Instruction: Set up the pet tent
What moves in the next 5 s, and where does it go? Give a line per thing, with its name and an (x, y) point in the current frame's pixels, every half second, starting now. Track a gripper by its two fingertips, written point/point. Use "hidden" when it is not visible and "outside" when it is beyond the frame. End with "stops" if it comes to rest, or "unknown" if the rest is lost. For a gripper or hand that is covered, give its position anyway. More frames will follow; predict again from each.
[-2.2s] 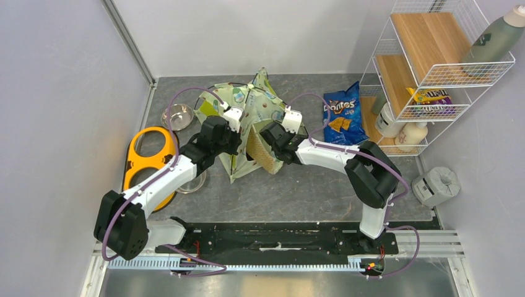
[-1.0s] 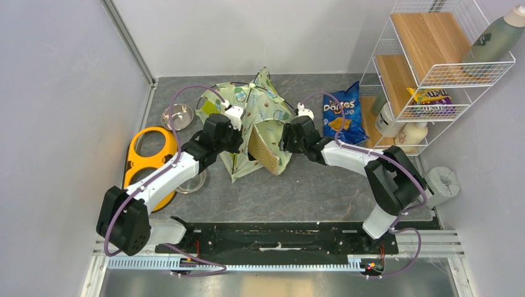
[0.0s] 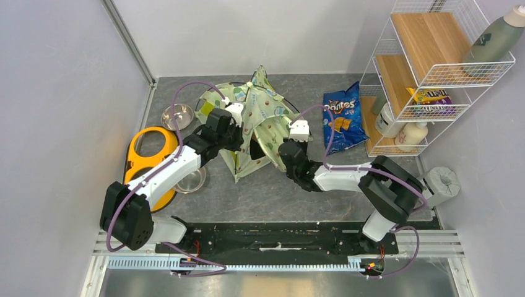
robot's right gripper: (295, 138)/(295, 138) (287, 134)/(298, 137) (280, 141)/(302, 142) (261, 159)/(272, 155) (254, 151)/(254, 151) (251, 153)/(262, 152) (277, 149)/(294, 150) (286, 144)/(286, 144) (283, 132)/(289, 133) (277, 148)/(294, 148) (263, 158)/(271, 155)

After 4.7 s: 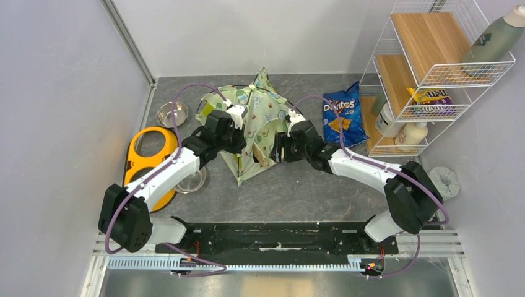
robot's right gripper: (270, 157)/(283, 154) (259, 162)/(270, 156) (258, 156)/(258, 156) (253, 148)/(253, 148) (261, 153)/(272, 152) (277, 150)/(288, 150) (283, 149)/(292, 149) (283, 147)/(298, 146) (261, 169)/(268, 164) (260, 164)/(260, 164) (252, 165)/(252, 165)

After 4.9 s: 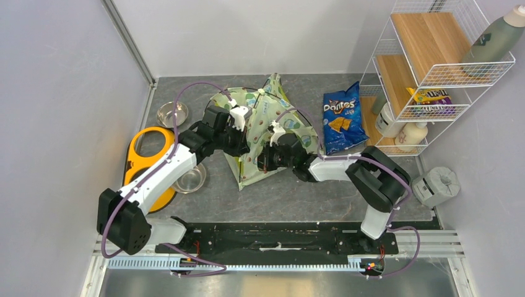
green patterned pet tent: (259, 129) (261, 129) (264, 131) (267, 138) (267, 143) (267, 142) (266, 137) (266, 116) stops
green and tan cushion: (272, 150) (272, 150) (270, 151) (267, 158) (267, 164) (267, 163) (266, 158) (265, 135) stops
robot's left gripper: (249, 150)/(249, 150) (249, 150)/(249, 150) (247, 139)/(247, 139) (242, 131)/(242, 131) (229, 138)/(243, 147) (231, 136)/(239, 140) (239, 134)/(241, 136) (240, 108)/(246, 110) (213, 104)/(231, 108) (196, 165)/(209, 164) (200, 173)/(208, 172)
robot's right gripper: (253, 164)/(253, 164) (257, 164)/(265, 163) (274, 145)/(288, 143) (279, 135)/(295, 131) (274, 147)/(290, 141) (291, 133)/(301, 130) (286, 130)/(289, 129) (278, 111)/(290, 109) (289, 101)/(310, 98) (296, 117)/(317, 115) (302, 122)/(323, 120)

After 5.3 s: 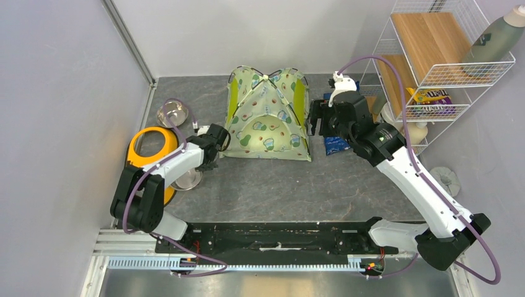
steel bowl: (185, 174) (181, 158) (150, 167) (144, 178) (145, 181) (145, 182) (141, 186) stops
steel bowl: (172, 114) (172, 114) (172, 114) (172, 114) (172, 114) (172, 114) (172, 114) (169, 115) (152, 106) (142, 124) (147, 142)
robot's left gripper: (202, 168)/(202, 168) (197, 149)/(197, 149) (162, 154)/(162, 154) (154, 165)/(154, 165) (152, 170)/(162, 164) (168, 133)/(180, 128) (180, 112)/(192, 112) (185, 119)/(185, 119) (171, 106)/(171, 106) (160, 126)/(160, 126) (157, 138)/(157, 138)
robot's right gripper: (305, 123)/(327, 122) (306, 122)/(327, 121) (304, 119)/(325, 118) (302, 120)/(323, 119) (304, 120)/(326, 118) (303, 116)/(325, 114) (306, 113)/(328, 112) stops

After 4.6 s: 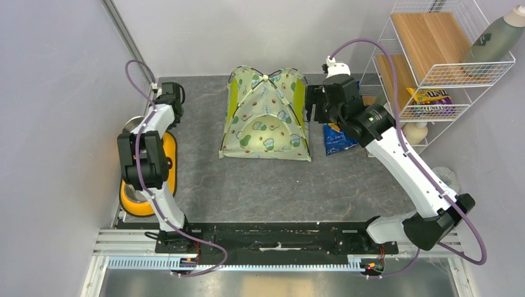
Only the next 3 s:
steel bowl: (139, 131) (148, 143) (151, 144) (156, 144) (155, 144) hidden (154, 144)
robot's left gripper: (156, 131)/(156, 131) (158, 141)/(160, 140) (153, 142)/(165, 140) (161, 140)/(175, 137) (172, 130)/(191, 124) (209, 130)/(227, 127) (162, 153)/(183, 151)
robot's right gripper: (303, 110)/(325, 110) (303, 110)/(325, 110) (302, 111)/(324, 110) (301, 112)/(323, 111) (305, 115)/(328, 114) (333, 123)/(361, 124) (352, 125)/(378, 129)

